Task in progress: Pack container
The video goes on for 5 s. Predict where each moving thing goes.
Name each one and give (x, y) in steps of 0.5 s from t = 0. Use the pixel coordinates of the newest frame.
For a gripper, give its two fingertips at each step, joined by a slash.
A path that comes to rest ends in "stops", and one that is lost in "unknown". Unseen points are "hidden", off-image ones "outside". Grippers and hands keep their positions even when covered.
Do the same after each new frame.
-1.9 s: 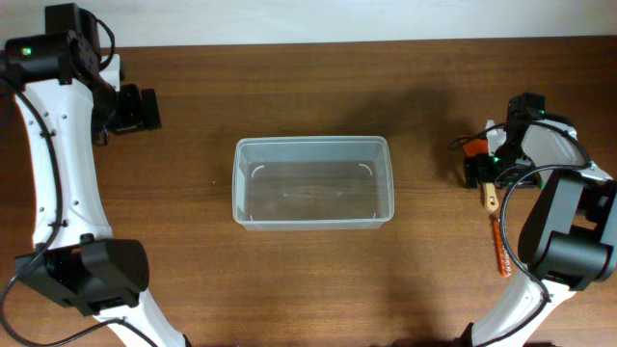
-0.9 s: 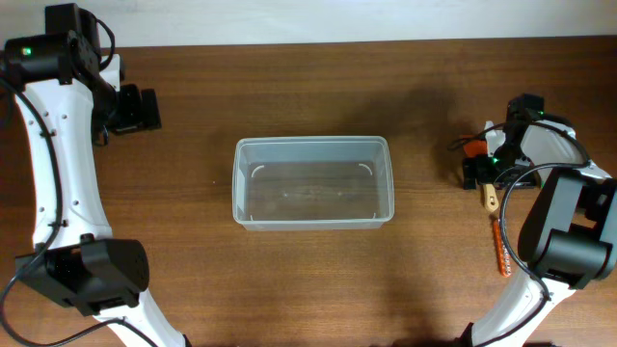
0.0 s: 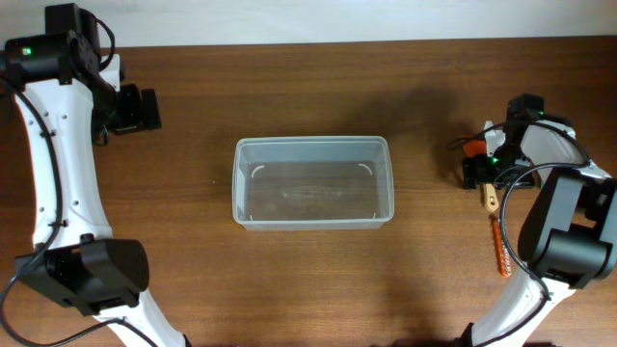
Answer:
orange scraper with wooden handle: (485, 171) (485, 171) (485, 171) (485, 170) (486, 168) (488, 166) (480, 158) (434, 130) (388, 102) (303, 141) (295, 171)
robot's right gripper: (465, 187)/(503, 186) (463, 187)/(502, 188) (465, 187)/(501, 188) (470, 188)/(496, 188) (476, 187)/(493, 188) (482, 188)/(490, 188) (493, 174)/(497, 174) (500, 131)/(505, 130) (395, 121)/(399, 118) (325, 156)/(327, 152) (319, 181)/(320, 177)

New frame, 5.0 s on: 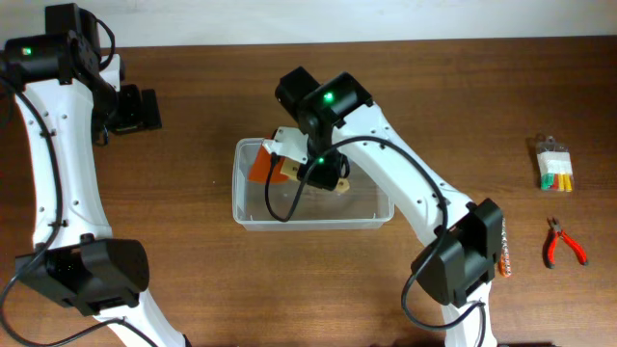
orange scraper with wooden handle: (295, 171) (304, 168) (313, 164) (318, 164) (312, 170) (308, 178) (310, 186) (313, 193) stops
robot's right gripper: (319, 181)/(320, 177) (317, 184)/(318, 180) (338, 173)/(339, 170) (338, 175)/(340, 172) (330, 183)/(332, 179) (330, 187)/(332, 183) (329, 198)/(333, 189) (324, 195)/(337, 172) (326, 123)/(369, 95) (485, 81)/(542, 84) (594, 103)/outside

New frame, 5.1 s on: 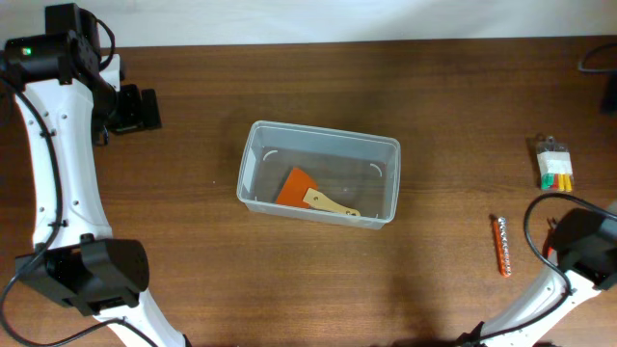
pack of colourful screwdrivers: (554, 165) (554, 165) (554, 165) (554, 165) (554, 165) (554, 165) (553, 165) (550, 165) (549, 166) (530, 129) (455, 105)
robot's right gripper: (606, 106)/outside (571, 131)/outside (555, 152)/(600, 157) (540, 170)/(581, 175) (536, 162)/(577, 164) (527, 159)/(568, 158) (522, 168)/(562, 168) (527, 167)/(557, 167) (528, 169)/(555, 170) (515, 131)/(542, 128) (435, 92)/(460, 78)

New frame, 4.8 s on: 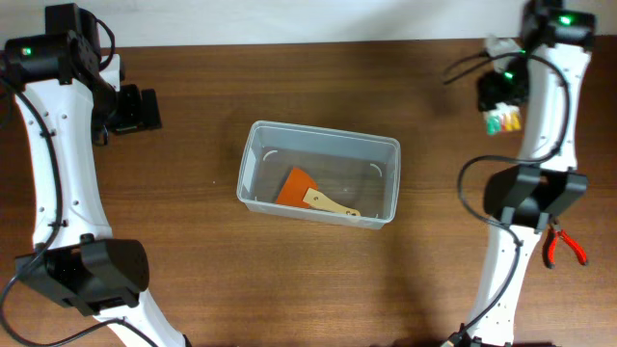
pack of colourful screwdrivers: (499, 109) (388, 99) (317, 137) (322, 165) (321, 184) stops
robot's right gripper: (475, 106)/(501, 98) (364, 99)/(385, 79) (299, 144)/(314, 118) (307, 178)/(320, 153) (307, 195)/(318, 171) (310, 210)/(327, 175) (316, 148)/(351, 114) (447, 183)/(503, 170) (466, 198)/(521, 200) (489, 178)/(547, 176) (507, 230)/(563, 230)

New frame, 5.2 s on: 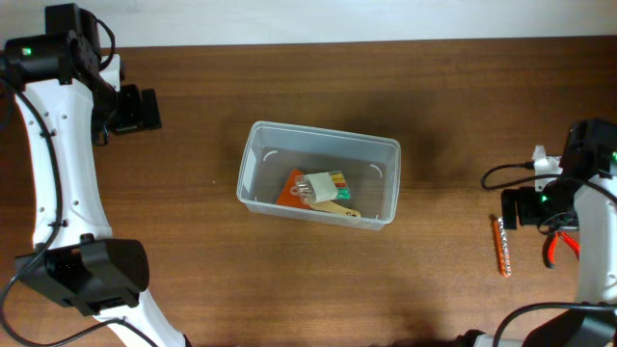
robot's right gripper: (504, 221)/(557, 223) (489, 242)/(537, 242) (494, 244)/(542, 247) (486, 252)/(532, 256) (489, 250)/(535, 253) (492, 246)/(539, 248) (489, 249)/(535, 252) (486, 247)/(530, 250) (485, 248)/(530, 250) (484, 244)/(527, 247) (482, 241)/(526, 244)

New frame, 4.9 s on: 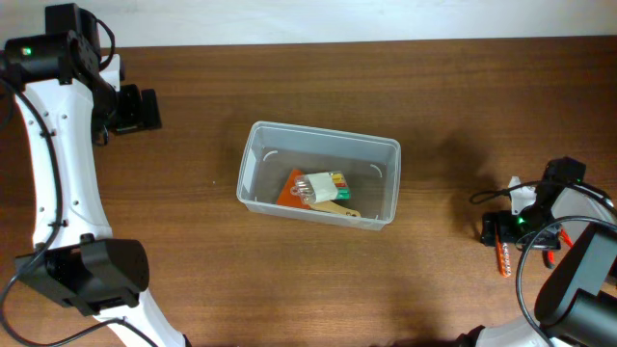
orange rail of metal bits: (501, 246) (501, 246) (502, 246) (505, 246) (513, 237) (529, 167) (430, 116) (390, 125) (361, 133) (354, 141) (351, 152)
robot's right gripper: (482, 241)/(526, 244) (482, 241)/(526, 244) (491, 247)/(516, 249) (499, 247)/(510, 248) (508, 238)/(512, 238) (523, 161)/(528, 160) (424, 115)/(427, 113) (366, 123)/(368, 119) (357, 131)/(360, 128) (350, 141)/(352, 138) (348, 153)/(350, 150)

